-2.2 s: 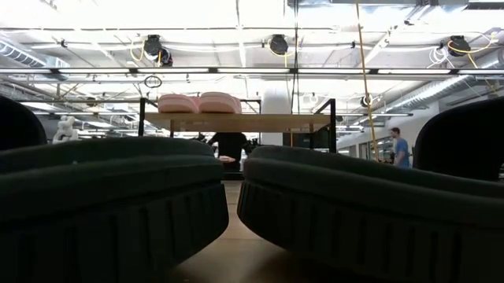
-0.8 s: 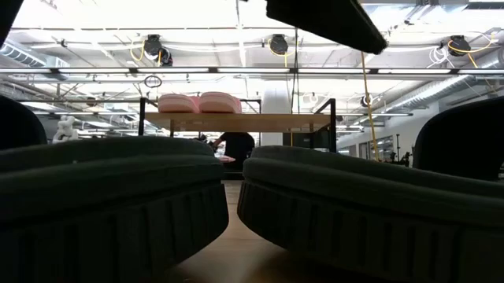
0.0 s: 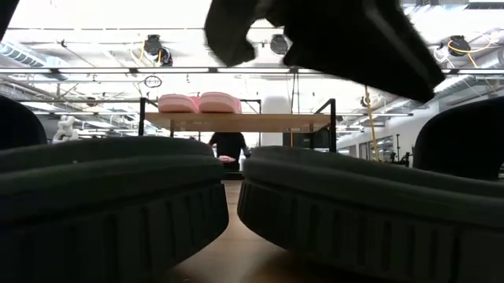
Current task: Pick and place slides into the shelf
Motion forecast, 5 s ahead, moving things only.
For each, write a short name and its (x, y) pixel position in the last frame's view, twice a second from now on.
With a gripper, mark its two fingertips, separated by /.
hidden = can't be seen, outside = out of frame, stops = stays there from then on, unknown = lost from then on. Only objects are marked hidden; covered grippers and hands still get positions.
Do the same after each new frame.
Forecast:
black slide sandal: (409, 193) (409, 193) (411, 189) (414, 189) (412, 176) (381, 103) (322, 8) (286, 12) (277, 28) (273, 30) (268, 33)
robot's left gripper: (437, 70)/(427, 86) (434, 77)/(424, 90) (467, 105)/(459, 125) (469, 103)/(470, 121) (468, 115)/(469, 116) (387, 62)/(387, 62) outside (263, 3)/(263, 3) (259, 16)/(259, 16) (257, 19)/(257, 19) (258, 20)/(258, 20)

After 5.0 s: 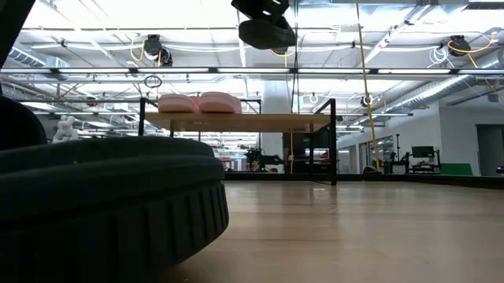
black slide sandal: (268, 33) (269, 32) (275, 27) (273, 33) (271, 40) (271, 44) (273, 44) (278, 40) stops
robot's left gripper: (258, 20)/(258, 20) (259, 19)/(259, 19) (264, 16)/(264, 16) (270, 17)/(270, 17) (255, 39)/(255, 39) (257, 37)/(257, 37) (261, 35)/(261, 35) (265, 33)/(265, 33) stops
robot's right gripper: outside outside/(312, 6) (314, 10)/(316, 19) (318, 2)/(317, 14) (308, 17)/(311, 24) (289, 16)/(295, 20) (294, 22)/(301, 24) (294, 19)/(303, 21) (295, 19)/(303, 21) (295, 19)/(303, 21) (294, 23)/(302, 25)

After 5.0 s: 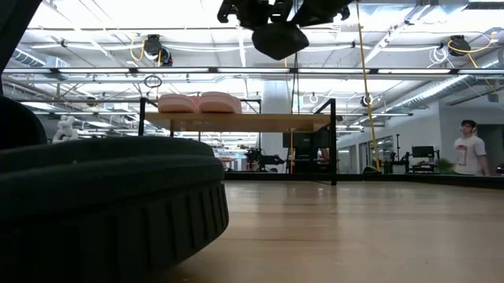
black slide sandal: (280, 39) (282, 40) (285, 41) (287, 42) (287, 42) (289, 41) (291, 41) stops
robot's left gripper: (268, 33)/(268, 33) (272, 32)/(272, 32) (272, 32)/(272, 32) (272, 32)/(272, 32) (272, 32)/(272, 32) (270, 32)/(272, 32) (266, 33)/(276, 34) (262, 35)/(277, 35) (255, 35)/(278, 35) (249, 31)/(274, 32) (248, 32)/(273, 33)
robot's right gripper: (294, 23)/(302, 25) (296, 29)/(304, 30) (300, 32)/(306, 32) stops

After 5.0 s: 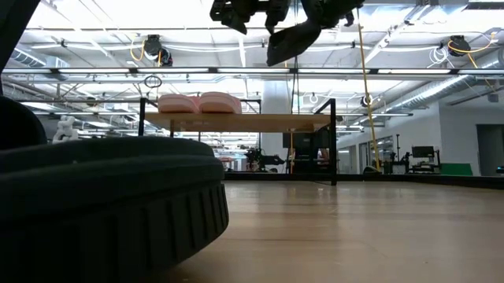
black slide sandal: (293, 42) (293, 43) (292, 50) (287, 71) (291, 80) (294, 89) (296, 98) (294, 97) (297, 101) stops
robot's left gripper: (248, 32)/(273, 33) (241, 33)/(266, 37) (254, 31)/(276, 40) (219, 20)/(239, 34) (207, 16)/(229, 28) (209, 17)/(230, 29) stops
robot's right gripper: (303, 31)/(303, 31) (303, 33)/(303, 33) (305, 40)/(305, 40) (295, 60)/(295, 60) (303, 70)/(303, 70) (307, 87)/(307, 87) (305, 89)/(305, 89) (302, 89)/(302, 89) (308, 96)/(308, 96) (310, 97)/(310, 97) (312, 100)/(312, 100)

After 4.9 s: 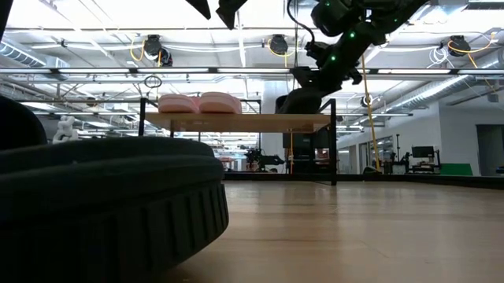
robot's left gripper: (212, 20)/(233, 30) (212, 20)/(234, 29) (219, 20)/(240, 28) (219, 20)/(240, 28) (219, 20)/(240, 28) (219, 20)/(240, 28) (219, 21)/(239, 30) (213, 38)/(225, 32) outside outside outside
robot's right gripper: (311, 99)/(311, 99) (315, 97)/(315, 97) (315, 99)/(315, 99) (313, 101)/(315, 101) (313, 103)/(318, 102) (314, 91)/(322, 91) (310, 37)/(317, 42) outside/(307, 7) (307, 2)/(310, 10) outside outside

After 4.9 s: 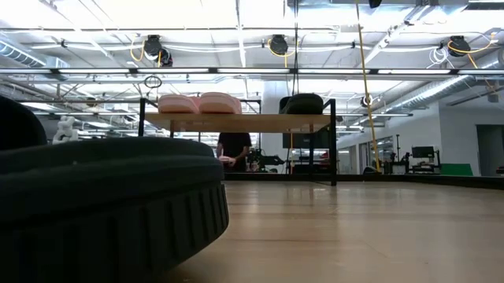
robot's right gripper: outside (330, 8)/(328, 18) outside/(327, 1) outside/(328, 2) stops

